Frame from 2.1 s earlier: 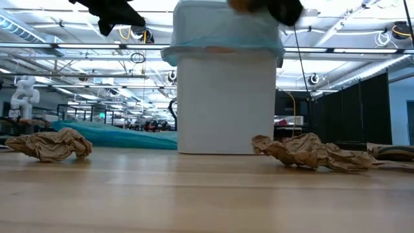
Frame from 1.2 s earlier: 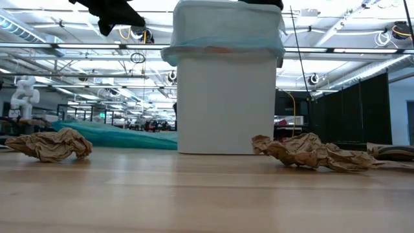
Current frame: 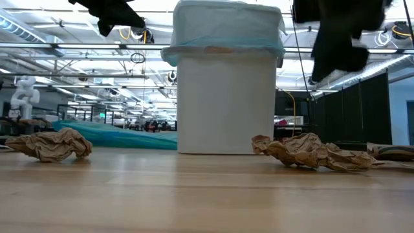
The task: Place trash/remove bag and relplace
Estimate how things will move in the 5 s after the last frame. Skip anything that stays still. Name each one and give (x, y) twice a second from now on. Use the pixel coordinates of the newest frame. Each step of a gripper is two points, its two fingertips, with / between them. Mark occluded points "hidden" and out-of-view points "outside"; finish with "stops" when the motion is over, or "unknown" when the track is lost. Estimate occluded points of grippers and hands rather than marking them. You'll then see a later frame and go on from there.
long crumpled brown paper: (311, 153) (311, 153) (308, 154) (263, 76) (232, 2) hidden hidden hidden hidden hidden hidden
left gripper: (105, 36)/(144, 27) (105, 36)/(144, 27) (104, 37)/(144, 29) (104, 37)/(144, 29) (104, 37)/(144, 29) (104, 37)/(144, 29) (104, 37)/(144, 29) (100, 40)/(140, 35) stops
right gripper: (313, 82)/(346, 70) (304, 113)/(343, 117) (291, 140)/(322, 147) (257, 64)/(283, 74) outside outside (233, 9)/(256, 12) (255, 8)/(265, 7) (300, 6)/(303, 4) (353, 62)/(356, 60) (389, 148)/(395, 141)

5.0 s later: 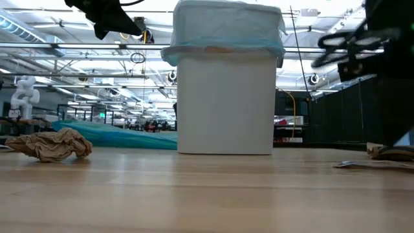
printed cardboard piece: (393, 152) (394, 150) (389, 148) (346, 106) (269, 1) hidden hidden hidden hidden hidden hidden
right gripper: (389, 148)/(395, 141) (395, 157)/(396, 149) (387, 155)/(387, 148) (344, 90)/(347, 85) outside outside outside outside outside (372, 123)/(366, 113) (385, 146)/(375, 135)

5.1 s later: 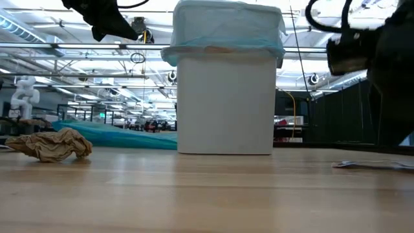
flat white paper piece: (377, 164) (377, 166) (374, 150) (306, 33) hidden hidden hidden hidden hidden hidden hidden
left gripper: (98, 41)/(137, 39) (98, 41)/(136, 39) (98, 41)/(136, 39) (98, 41)/(136, 39) (96, 40)/(135, 39) (95, 39)/(132, 39) (94, 44)/(127, 44) (96, 71)/(109, 69) (107, 80)/(109, 78) (121, 69)/(125, 66) (123, 67)/(125, 65)
right gripper: (388, 152)/(378, 141) (383, 170)/(382, 163) (375, 145)/(376, 139) (322, 43)/(318, 37) (288, 17)/(289, 13) (261, 13)/(271, 13) (239, 10)/(256, 13) outside outside outside outside

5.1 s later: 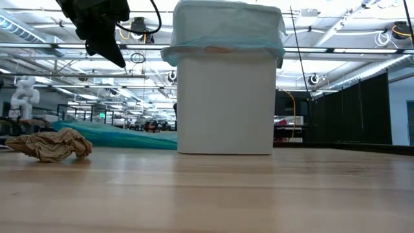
brown and white crumpled paper: hidden hidden (362, 110) (222, 2) hidden hidden hidden hidden hidden hidden hidden
left gripper: (123, 67)/(125, 65) (124, 66)/(126, 64) (133, 55)/(136, 52) (132, 47)/(129, 45) (126, 42)/(99, 45) (112, 43)/(97, 50) (68, 96)/(101, 78) (29, 155)/(51, 149) outside outside outside
right gripper: outside outside (393, 142)/(378, 131) outside outside (234, 8)/(249, 10) (233, 6)/(246, 9) (232, 6)/(245, 8) outside outside outside

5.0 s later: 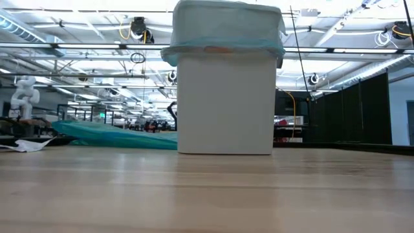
torn white paper scrap: (27, 146) (27, 146) (27, 146) (27, 146) (27, 146) (27, 146) (27, 146) (26, 146) (24, 145) (23, 143) (40, 128)
left gripper: outside outside outside (142, 25)/(144, 23) (104, 47)/(107, 45) (67, 86)/(73, 84) (45, 127)/(56, 127) (49, 142)/(56, 140) (39, 144)/(45, 142) (28, 140)/(33, 138) (37, 117)/(40, 115)

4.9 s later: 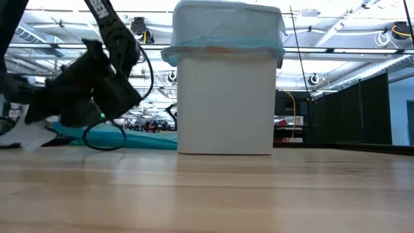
torn white paper scrap: (27, 134) (93, 102) (131, 41) hidden hidden hidden hidden hidden hidden hidden hidden
left gripper: (26, 124)/(30, 121) (80, 93)/(83, 91) (117, 47)/(120, 44) outside outside outside outside outside outside outside outside

